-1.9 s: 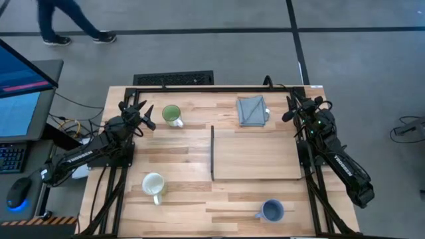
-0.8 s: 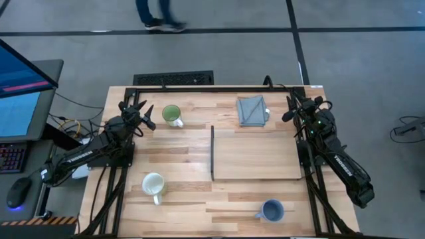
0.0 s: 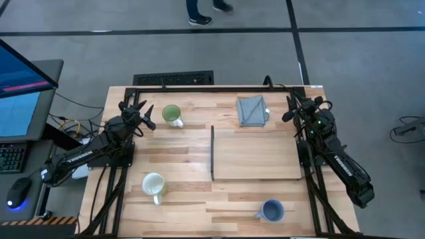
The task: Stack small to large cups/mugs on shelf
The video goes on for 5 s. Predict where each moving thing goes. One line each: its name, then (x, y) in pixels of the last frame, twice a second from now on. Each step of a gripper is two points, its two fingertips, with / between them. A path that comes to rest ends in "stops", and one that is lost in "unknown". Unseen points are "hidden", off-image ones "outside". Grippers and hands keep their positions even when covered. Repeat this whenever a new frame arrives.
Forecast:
robot's left gripper: (147, 101)/(153, 105) (148, 101)/(154, 105) (151, 103)/(156, 106) (158, 111)/(160, 117) (167, 128)/(170, 135) (166, 139)/(170, 147) (158, 150)/(162, 157) (155, 156)/(159, 164) (152, 163)/(155, 171) (149, 166)/(153, 174) (150, 166)/(153, 175)

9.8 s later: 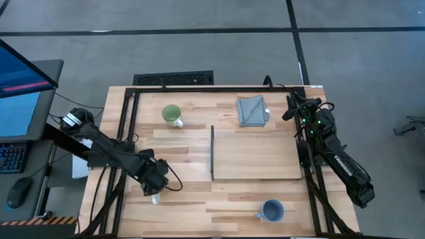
pale green mug with white interior: (153, 185) (153, 185) (153, 185) (153, 185) (153, 185) (153, 185) (154, 184) (157, 182) (161, 176) (167, 167) (173, 157)
robot's left gripper: (154, 174)/(154, 175) (155, 173)/(155, 174) (155, 174)/(155, 174) (155, 174)/(155, 175) (155, 174)/(155, 175) (156, 174)/(156, 174) (157, 173)/(157, 174) (161, 171)/(161, 171) (162, 166)/(162, 167) (171, 161)/(171, 161) (176, 146)/(176, 146)

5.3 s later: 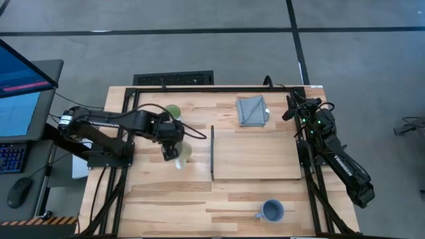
pale green mug with white interior: (177, 151) (184, 138) (191, 121) (198, 107) (212, 102) (218, 104) (220, 109) (218, 113) (215, 116) stops
robot's left gripper: (176, 138)/(176, 138) (181, 124)/(181, 125) (186, 107)/(186, 108) (195, 94)/(195, 95) (212, 89)/(212, 89) (219, 92)/(219, 92) (220, 98)/(220, 99) (219, 105)/(219, 105) (216, 108)/(216, 108) stops

